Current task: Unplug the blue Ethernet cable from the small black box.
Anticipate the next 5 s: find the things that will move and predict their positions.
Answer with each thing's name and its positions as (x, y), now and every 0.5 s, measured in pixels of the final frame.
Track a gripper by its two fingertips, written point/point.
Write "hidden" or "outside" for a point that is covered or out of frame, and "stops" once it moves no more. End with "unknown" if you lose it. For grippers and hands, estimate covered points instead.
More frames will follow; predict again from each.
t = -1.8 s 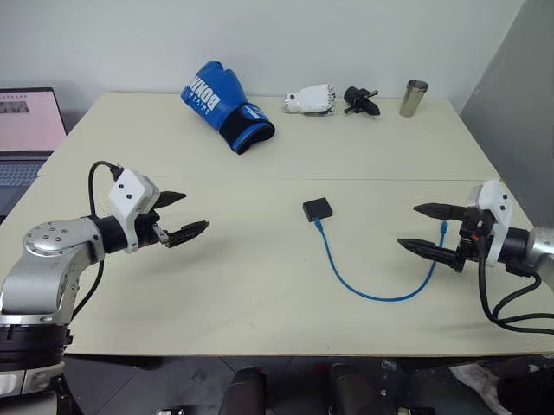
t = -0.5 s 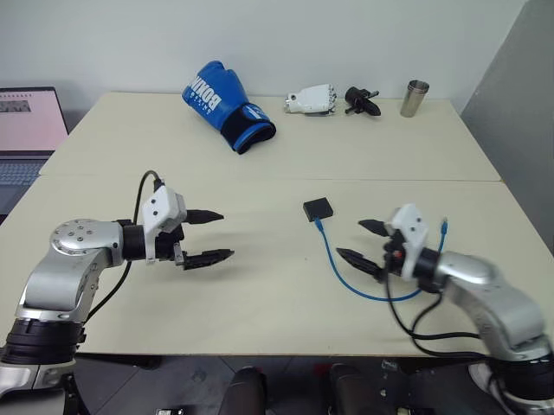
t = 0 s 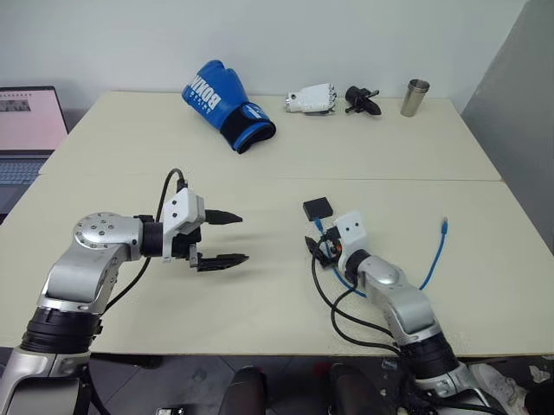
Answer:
small black box: (318, 209) (318, 209) (309, 191) (275, 199) (261, 205) (261, 208) (257, 196) (262, 200) (264, 202) stops
blue Ethernet cable: (383, 270) (383, 270) (389, 262) (383, 250) (381, 245) (381, 246) (376, 236) (378, 240) (380, 243) stops
left gripper: (243, 220)/(249, 257) (240, 217)/(248, 253) (239, 201)/(252, 227) (257, 200)/(264, 219) (266, 203)/(269, 215) (269, 207)/(271, 213) (265, 196)/(267, 202) (269, 201)/(268, 207) (272, 203)/(270, 210) stops
right gripper: (325, 229)/(305, 236) (324, 221)/(315, 225) (323, 202)/(317, 208) (293, 205)/(292, 214) (281, 207)/(282, 217) (280, 209)/(282, 220) (302, 185)/(296, 217) (298, 192)/(289, 217) (288, 201)/(281, 222) (281, 206)/(275, 225) (281, 208)/(277, 220)

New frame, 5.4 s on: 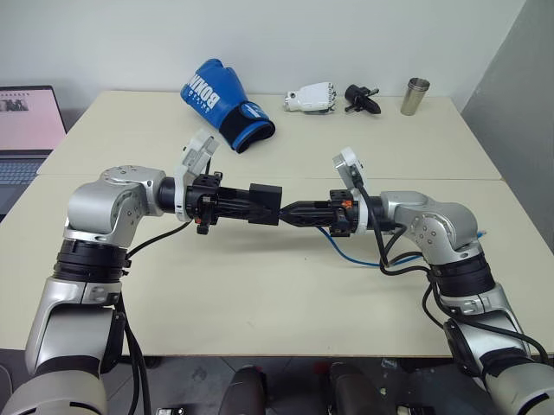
small black box: (265, 204) (266, 204) (267, 203) (267, 204) (265, 204) (257, 200) (249, 191) (217, 198) (207, 203) stops
blue Ethernet cable: (381, 246) (382, 245) (383, 245) (383, 245) (384, 246) (388, 241) (392, 238) stops
left gripper: (273, 205)/(271, 212) (273, 204)/(271, 211) (274, 203)/(272, 210) (274, 204)/(272, 211) (273, 205)/(271, 212) (263, 200)/(263, 206) (255, 191)/(257, 197) (219, 193)/(227, 202) (199, 200)/(220, 209) (191, 203)/(219, 214) (185, 207)/(216, 222)
right gripper: (280, 210)/(279, 217) (281, 209)/(280, 218) (283, 207)/(281, 220) (284, 209)/(282, 220) (291, 208)/(287, 217) (317, 192)/(309, 201) (336, 176)/(322, 189) (306, 188)/(295, 216) (299, 193)/(291, 224) (303, 197)/(294, 228) (319, 199)/(307, 229)

